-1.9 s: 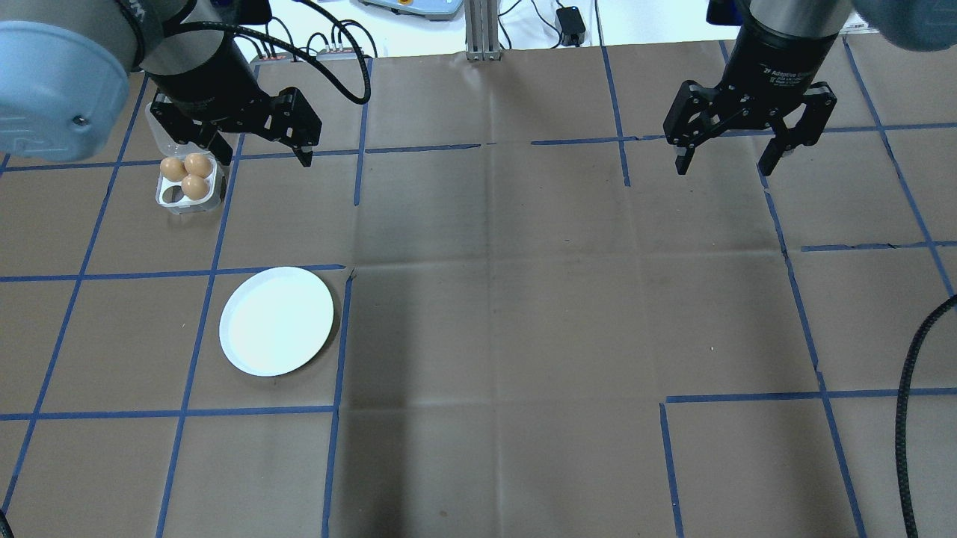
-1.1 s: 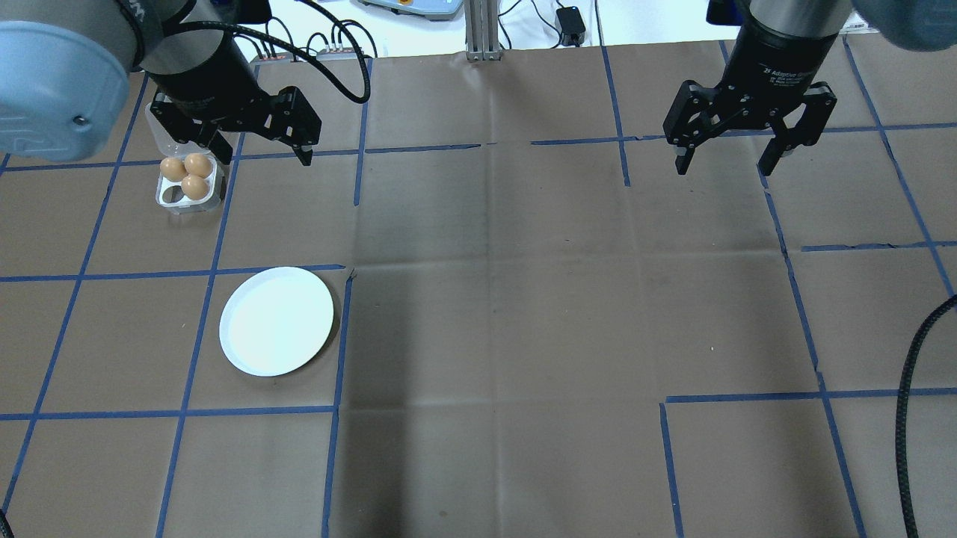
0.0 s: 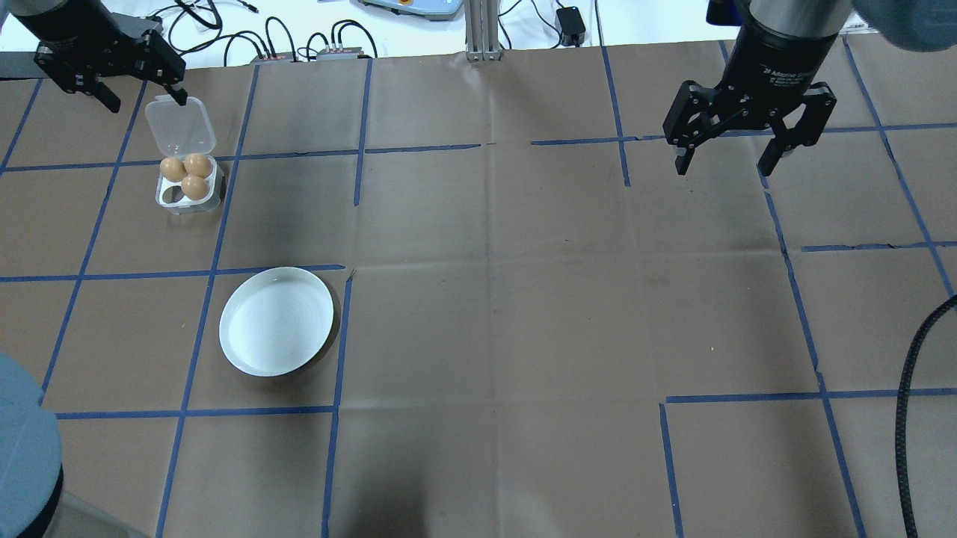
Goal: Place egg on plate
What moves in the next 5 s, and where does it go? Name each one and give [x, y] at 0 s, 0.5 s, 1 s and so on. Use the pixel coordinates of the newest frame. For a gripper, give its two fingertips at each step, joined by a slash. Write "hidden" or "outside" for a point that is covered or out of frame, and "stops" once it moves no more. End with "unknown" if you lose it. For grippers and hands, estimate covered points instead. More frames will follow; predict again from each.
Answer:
brown egg: [194, 187] [194, 187] [194, 187] [194, 187] [194, 187] [194, 187] [194, 187] [191, 183] [188, 187] [217, 236] [247, 284]
left gripper: [115, 111]/[182, 103] [104, 123]/[166, 119] [132, 155]/[187, 151] [155, 173]/[206, 170] [167, 185]/[213, 182] [174, 190]/[214, 187] [177, 190]/[211, 187] [174, 185]/[205, 183] [171, 190]/[201, 187] [201, 239]/[232, 235] [230, 287]/[263, 283]

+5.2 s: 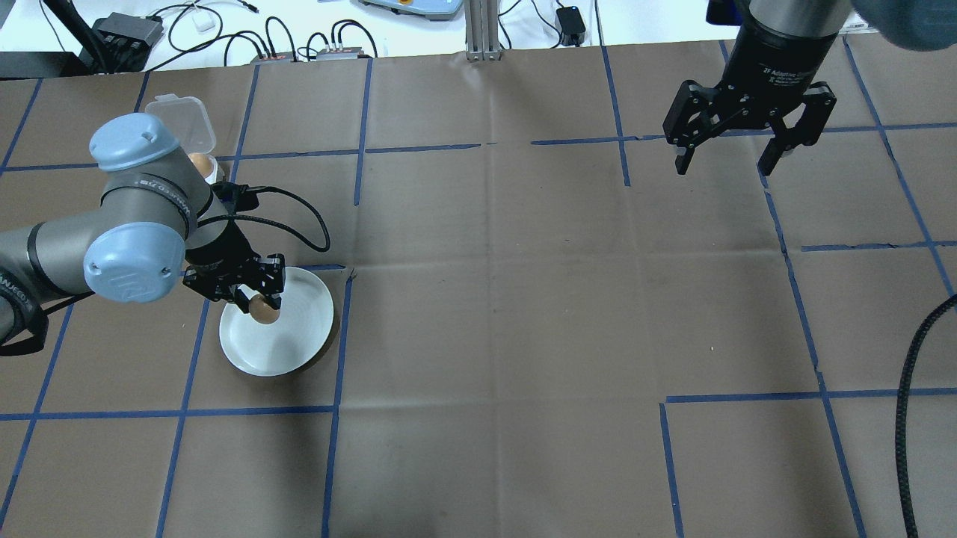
brown egg: [262, 308] [268, 309] [268, 285] stops
left gripper: [245, 311]/[277, 308] [244, 311]/[281, 307] [213, 277]/[276, 270] [172, 203]/[239, 198] [155, 179]/[219, 181] [145, 169]/[153, 164] [138, 162]/[125, 153] [154, 172]/[135, 159] [167, 183]/[155, 157] [174, 187]/[165, 153] [180, 188]/[170, 154]

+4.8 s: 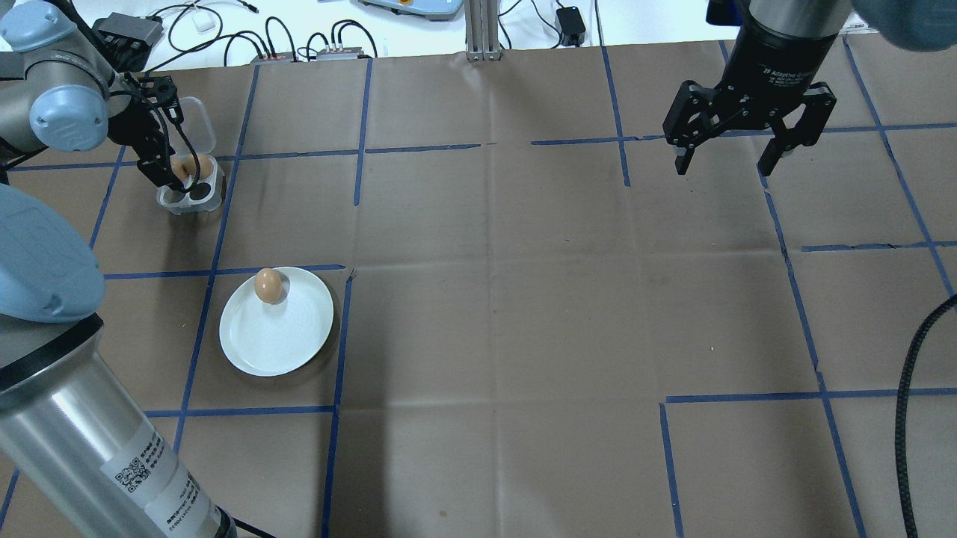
brown egg: [175, 169] [179, 169] [179, 168] [166, 156] [167, 181] [210, 225] [275, 296] [288, 304] [298, 291] [298, 282] [298, 282]
left gripper: [179, 190]/[169, 154] [181, 184]/[172, 155] [180, 183]/[171, 155] [168, 169]/[159, 142] [171, 194]/[161, 169] [218, 232]/[203, 214] [260, 296]/[289, 298] [258, 298]/[302, 300] [239, 276]/[301, 274] [216, 242]/[279, 233] [159, 176]/[222, 166]

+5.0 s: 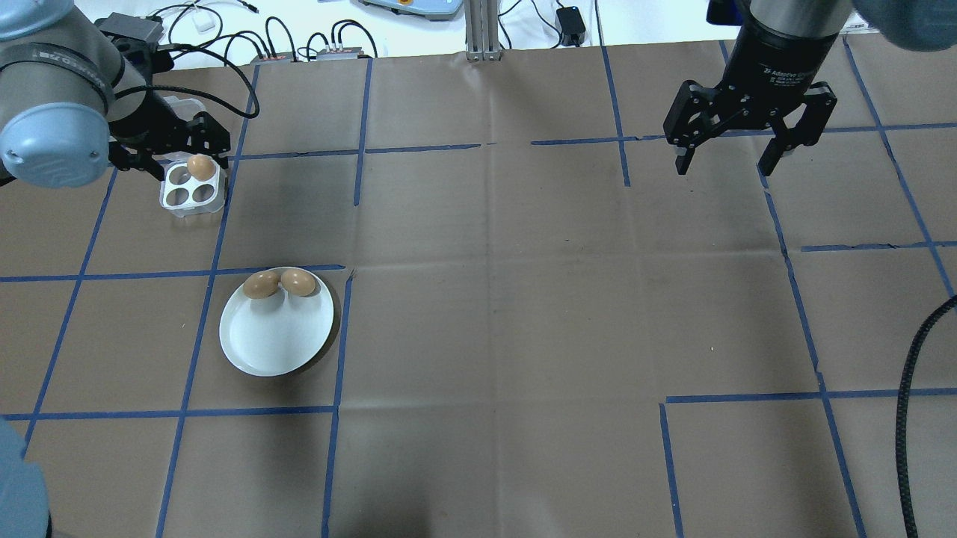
brown egg: [200, 167] [200, 167] [200, 167] [200, 167] [200, 167] [199, 166] [193, 169] [187, 196] [223, 243] [262, 286] [274, 300]
left gripper: [162, 178]/[226, 167] [132, 154]/[190, 148] [165, 172]/[217, 166] [170, 174]/[220, 168] [177, 169]/[216, 166] [183, 171]/[212, 168] [176, 173]/[205, 170] [169, 200]/[201, 195] [206, 247]/[239, 241] [245, 289]/[277, 285] [245, 297]/[284, 291]

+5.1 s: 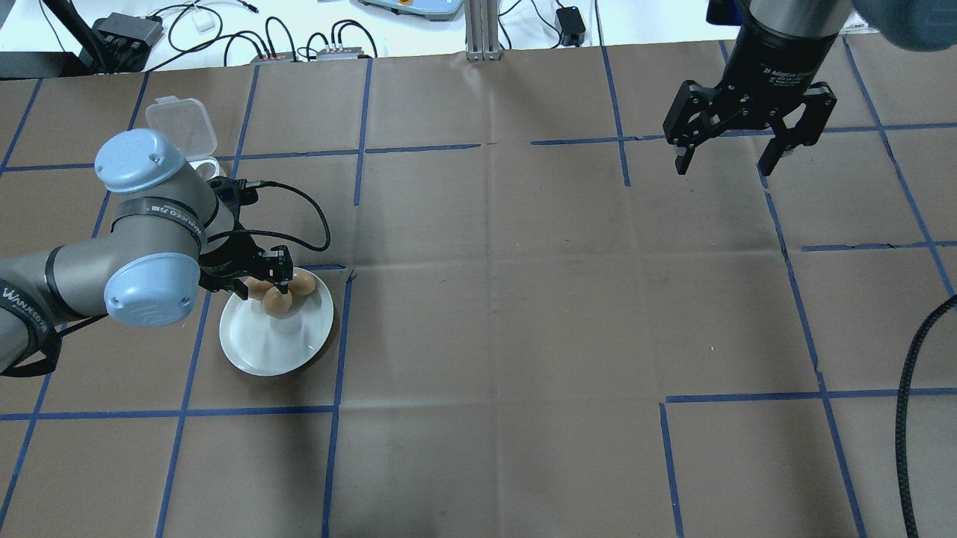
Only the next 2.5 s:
left gripper: [244, 297]/[286, 291] [211, 285]/[275, 275] [196, 276]/[270, 261] [199, 248]/[283, 230] [214, 222]/[301, 210] [214, 217]/[301, 212]

